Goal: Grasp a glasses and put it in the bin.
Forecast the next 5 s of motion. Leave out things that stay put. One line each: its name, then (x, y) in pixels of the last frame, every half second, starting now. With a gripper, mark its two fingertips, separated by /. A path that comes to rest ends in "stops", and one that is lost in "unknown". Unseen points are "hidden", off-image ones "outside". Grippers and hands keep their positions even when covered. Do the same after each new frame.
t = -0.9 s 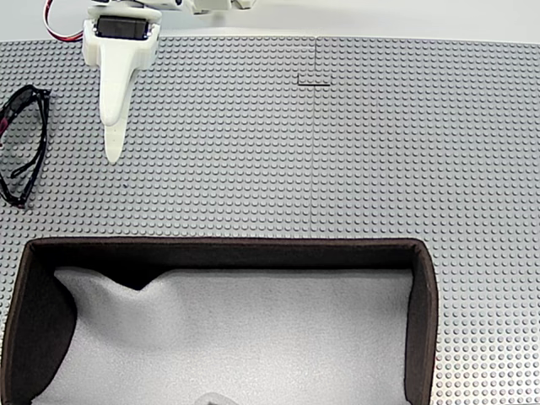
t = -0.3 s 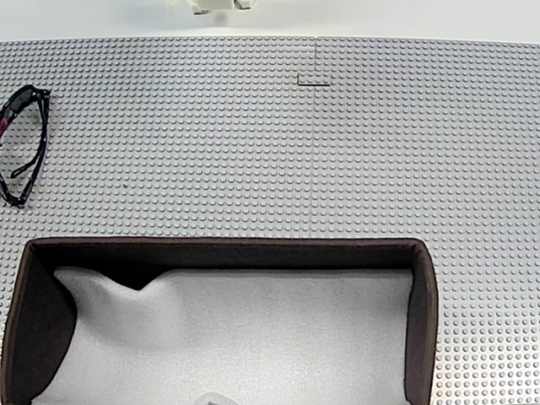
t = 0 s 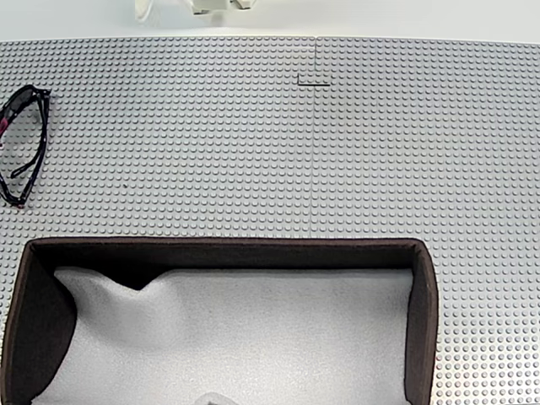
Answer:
black sunglasses: (23, 145) (23, 145) (23, 145) (23, 145) (23, 145) (23, 145) (23, 145) (23, 145) (23, 145) (30, 141) (47, 147)
white robot gripper: (135, 0)/(141, 19) (0, 83)/(8, 86) (2, 103)/(30, 86) (8, 111)/(40, 94) (13, 119)/(50, 102) (19, 127)/(61, 111) (0, 140)/(3, 124) (0, 144)/(12, 127) (0, 164)/(9, 149) (1, 171)/(17, 155) (25, 153)/(41, 137)

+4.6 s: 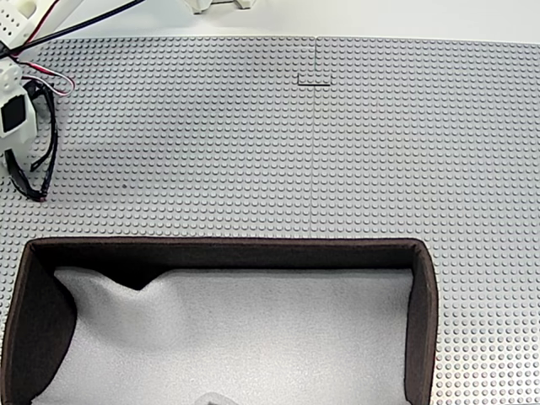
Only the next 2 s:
black sunglasses: (31, 140) (51, 148) (70, 157) (69, 208) (106, 339)
white robot gripper: (2, 171)/(19, 155) (31, 148)/(46, 132) (60, 126)/(73, 109) (73, 151)/(87, 135) (89, 191)/(100, 207)

